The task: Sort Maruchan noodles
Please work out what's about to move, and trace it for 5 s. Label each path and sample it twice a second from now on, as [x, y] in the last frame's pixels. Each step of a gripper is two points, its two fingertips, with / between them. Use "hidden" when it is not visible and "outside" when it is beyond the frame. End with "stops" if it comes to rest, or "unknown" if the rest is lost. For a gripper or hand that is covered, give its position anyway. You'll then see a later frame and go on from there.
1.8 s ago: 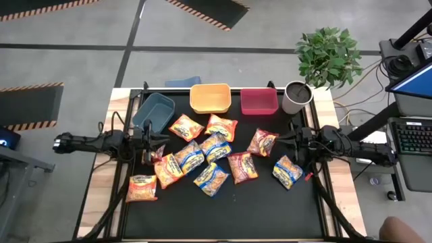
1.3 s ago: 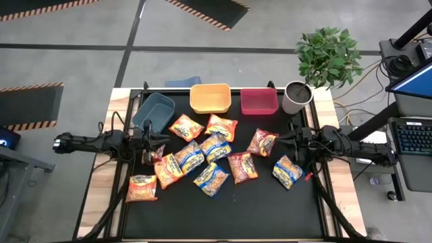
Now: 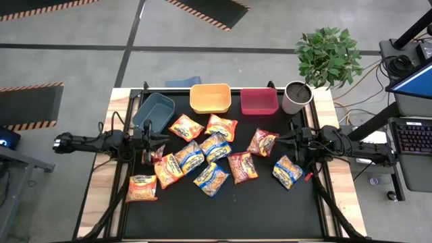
left gripper: [170, 139]/[170, 137] [170, 139]/[170, 137] [168, 137]/[167, 134] [165, 134]/[164, 131] [158, 128]/[155, 122] [151, 122]/[146, 114] [184, 135]/[183, 126] [204, 144]/[206, 137] [205, 143]/[207, 134] [208, 140]/[210, 129] [210, 138]/[212, 126]
right gripper: [275, 140]/[275, 138] [275, 140]/[275, 138] [275, 140]/[275, 138] [275, 139]/[275, 136] [274, 130]/[274, 127] [272, 122]/[273, 119] [247, 125]/[247, 122] [237, 132]/[237, 126] [233, 134]/[233, 125] stops

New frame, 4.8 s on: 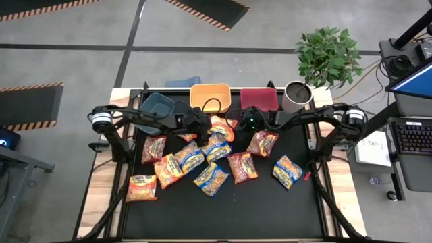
orange noodle packet: [221, 127] [222, 127] [221, 126] [220, 125] [223, 117] [228, 106] [234, 95] [234, 87] [230, 82] [236, 85] [259, 90]
left gripper: [210, 138]/[211, 126] [211, 137]/[212, 126] [213, 136]/[213, 128] [213, 136]/[213, 131] [206, 134]/[207, 129] [194, 131]/[196, 123] [181, 128]/[185, 117] [176, 127]/[181, 115] stops
right gripper: [231, 134]/[230, 123] [231, 132]/[231, 124] [229, 130]/[229, 126] [224, 129]/[224, 125] [224, 122]/[224, 118] [228, 111]/[228, 107] [232, 100]/[232, 96] [232, 92]/[232, 89] [229, 86]/[230, 83] [236, 83]/[237, 80] [257, 87]/[259, 85]

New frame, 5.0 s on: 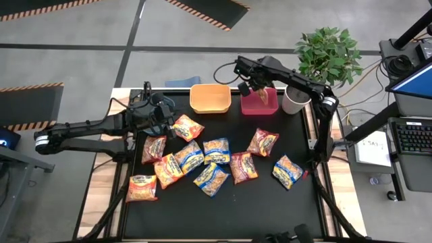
orange noodle packet: [259, 90] [265, 95] [265, 95] [264, 95] [265, 95] [266, 96] [267, 96] [270, 95] stops
right gripper: [257, 87]/[259, 85] [261, 91]/[263, 89] [261, 91]/[263, 89] [261, 92]/[263, 90] [261, 93]/[263, 91] [262, 94]/[265, 92] [263, 95]/[269, 91] [262, 95]/[273, 88] [260, 92]/[272, 84] [248, 104]/[257, 96] [243, 115]/[247, 106]

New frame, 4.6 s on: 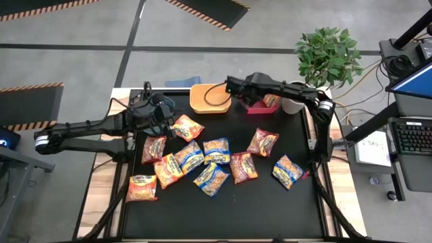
blue noodle packet: [189, 157] [189, 157] [189, 157] [189, 157] [189, 157] [189, 157] [190, 157] [190, 156] [191, 155] [195, 148] [203, 129]
left gripper: [177, 127]/[182, 115] [185, 126]/[189, 118] [192, 129]/[194, 124] [191, 144]/[194, 140] [188, 150]/[192, 143] [183, 155]/[188, 144] [186, 156]/[191, 145] [187, 153]/[189, 147] [188, 151]/[189, 147] [191, 146]/[192, 143] [199, 129]/[199, 126]
right gripper: [245, 107]/[254, 99] [242, 117]/[245, 108] [240, 124]/[238, 115] [242, 124]/[238, 115] [244, 124]/[239, 116] [246, 125]/[242, 116] [246, 125]/[242, 116] [245, 124]/[241, 115] [245, 124]/[241, 115] [245, 123]/[241, 115] [244, 119]/[241, 110]

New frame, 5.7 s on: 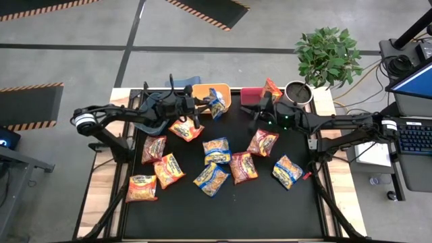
blue noodle packet: [215, 103] [214, 101] [215, 100] [215, 98] [215, 96] [218, 89] [221, 88] [223, 89] [223, 92] [223, 94] [223, 96]
left gripper: [210, 105]/[209, 102] [209, 102]/[209, 99] [210, 102]/[209, 99] [209, 102]/[208, 98] [209, 104]/[206, 96] [202, 105]/[198, 93] [197, 105]/[193, 93] [193, 106]/[190, 93] stops
right gripper: [242, 113]/[241, 105] [227, 112]/[231, 100] [216, 106]/[223, 94] [213, 102]/[218, 95] [216, 99]/[218, 95] [217, 93]/[220, 90] [220, 92]/[222, 90] [222, 93]/[224, 92] [222, 95]/[225, 94] [219, 96]/[227, 93] [216, 98]/[228, 92]

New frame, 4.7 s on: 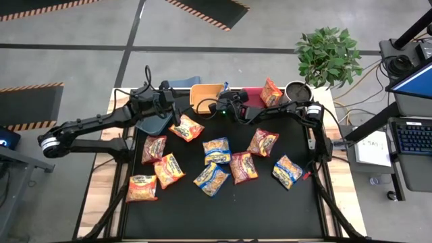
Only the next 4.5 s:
left gripper: [193, 106]/[190, 93] [193, 106]/[190, 94] [197, 113]/[193, 101] [198, 125]/[196, 112] [196, 136]/[197, 123] [195, 147]/[198, 134] [188, 153]/[190, 140] [169, 151]/[179, 142] [166, 153]/[177, 146] [164, 156]/[175, 151]
right gripper: [218, 97]/[229, 92] [216, 99]/[227, 92] [222, 112]/[229, 102] [231, 120]/[234, 110] [238, 121]/[238, 110] [246, 122]/[242, 111] stops

